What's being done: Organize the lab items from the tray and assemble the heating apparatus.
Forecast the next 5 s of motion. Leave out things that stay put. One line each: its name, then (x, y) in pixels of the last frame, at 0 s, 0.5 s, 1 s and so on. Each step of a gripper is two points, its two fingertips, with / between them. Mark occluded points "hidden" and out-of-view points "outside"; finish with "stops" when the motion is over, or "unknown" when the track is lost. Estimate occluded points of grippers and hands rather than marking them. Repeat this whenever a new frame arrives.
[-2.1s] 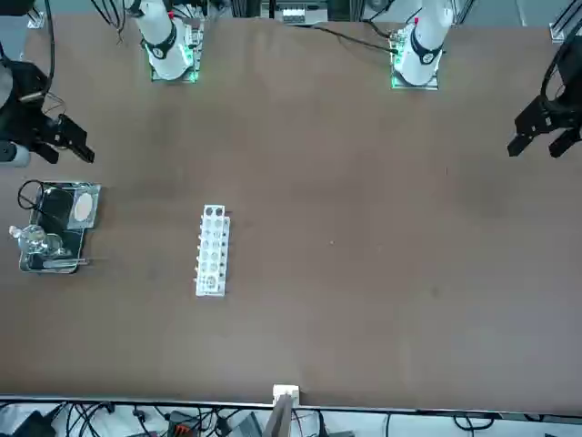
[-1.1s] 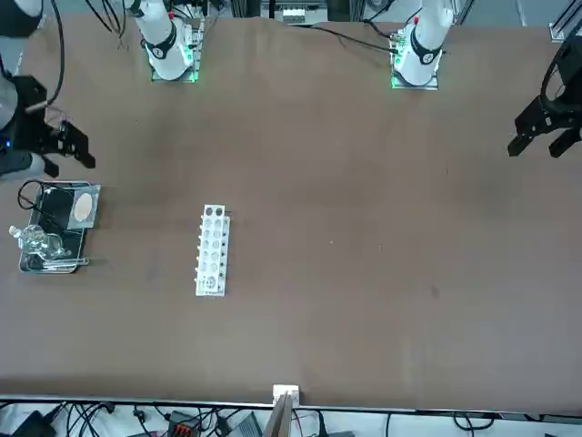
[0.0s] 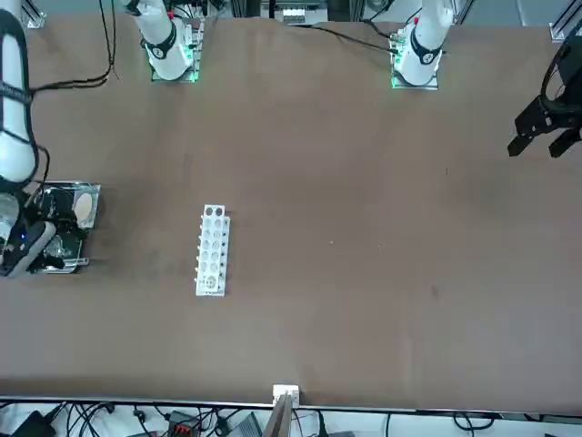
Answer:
left gripper: (61, 266)/(85, 236) (68, 272)/(84, 241) (71, 271)/(81, 240) (75, 271)/(82, 242) (80, 273)/(87, 246) (82, 273)/(90, 249) (83, 272)/(91, 250) (85, 271)/(91, 252) (85, 270)/(90, 254) (84, 270)/(87, 259) (78, 278)/(81, 266)

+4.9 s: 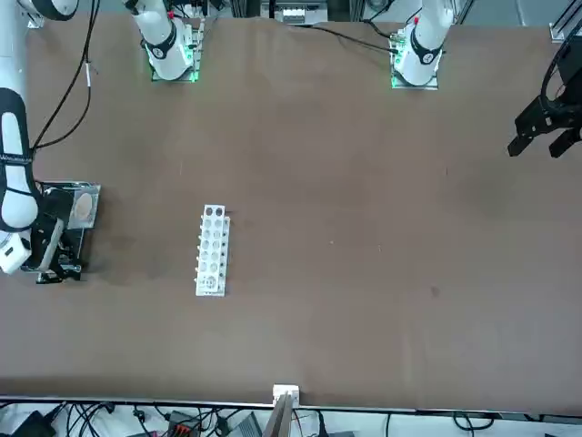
clear glass test tube: (61, 269) (56, 273) (55, 275) (62, 276) (78, 280) (132, 278) (176, 278) (195, 280) stops
left gripper: (79, 276)/(82, 264) (75, 282)/(77, 269) (71, 286)/(75, 273) (78, 291)/(84, 276) (94, 298)/(102, 281) (135, 289)/(140, 271) (173, 283)/(178, 266) (190, 284)/(196, 267) stops

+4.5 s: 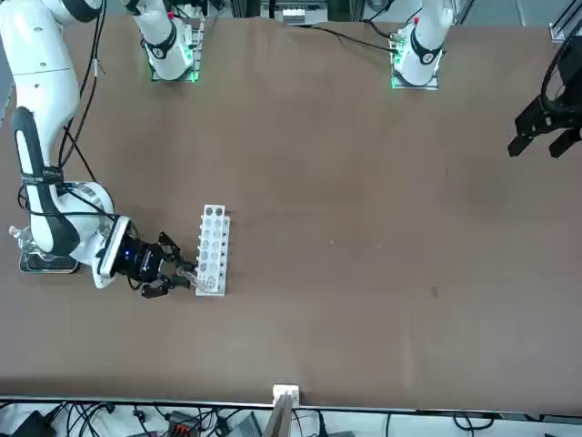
clear glass test tube: (194, 279) (196, 277) (198, 275) (199, 273) (203, 275) (208, 281) stops
left gripper: (189, 284)/(195, 268) (192, 282)/(196, 266) (194, 279)/(198, 264) (196, 277)/(199, 261) (196, 276)/(200, 258) (192, 281)/(199, 254) (169, 280)/(178, 247) (130, 273)/(139, 236) (90, 265)/(99, 225) (49, 252)/(54, 212) (13, 243)/(32, 214)

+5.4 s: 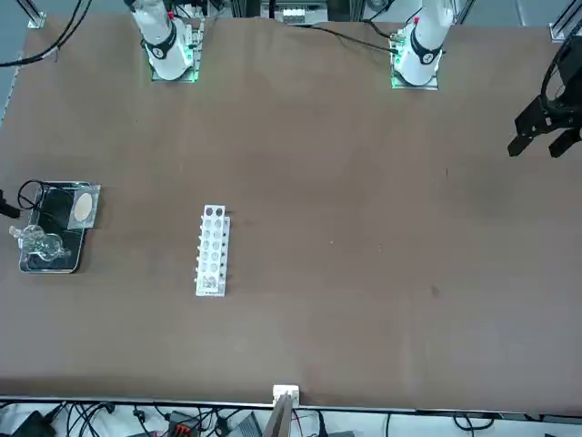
glass alcohol lamp: (37, 241) (37, 241) (37, 241) (37, 241) (37, 241) (37, 241) (37, 241) (36, 242) (21, 247) (25, 246) (57, 236)
left gripper: (0, 241)/(19, 215) (0, 237)/(15, 218) (4, 237)/(22, 225) (8, 238)/(29, 231) (11, 239)/(35, 236) (13, 238)/(34, 235) (16, 238)/(33, 236) (17, 239)/(31, 236) (7, 245)/(21, 243) (12, 246)/(26, 244) (43, 237)/(58, 232)

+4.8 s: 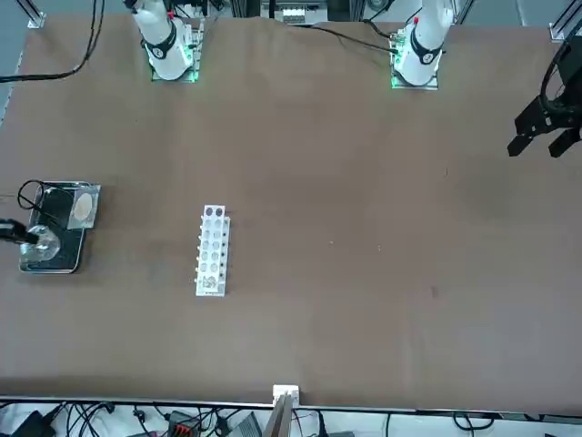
glass alcohol lamp: (37, 243) (76, 230) (115, 216) (145, 206) stops
left gripper: (24, 242)/(38, 239) (62, 232)/(78, 226) (100, 221)/(118, 212) (123, 214)/(144, 201) (103, 216)/(127, 202) (83, 219)/(109, 203) (63, 221)/(88, 206) (44, 220)/(56, 214) (30, 215)/(38, 210) stops

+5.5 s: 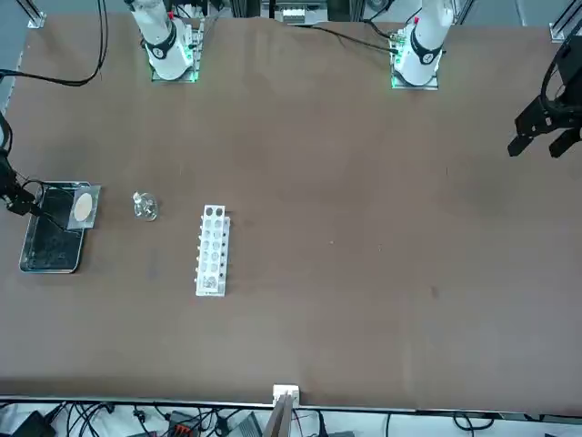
black wire tripod stand: (44, 203) (44, 203) (44, 203) (45, 201) (45, 202) (44, 203) (43, 205) (41, 208) (30, 206) (29, 204) (47, 208)
left gripper: (36, 216)/(43, 212) (37, 216)/(43, 212) (38, 214)/(43, 211) (40, 213)/(44, 210) (40, 213)/(44, 211) (39, 214)/(43, 212) (38, 216)/(41, 213) (35, 218)/(40, 215) (25, 219)/(30, 216) (26, 219)/(31, 216) (44, 220)/(48, 217)

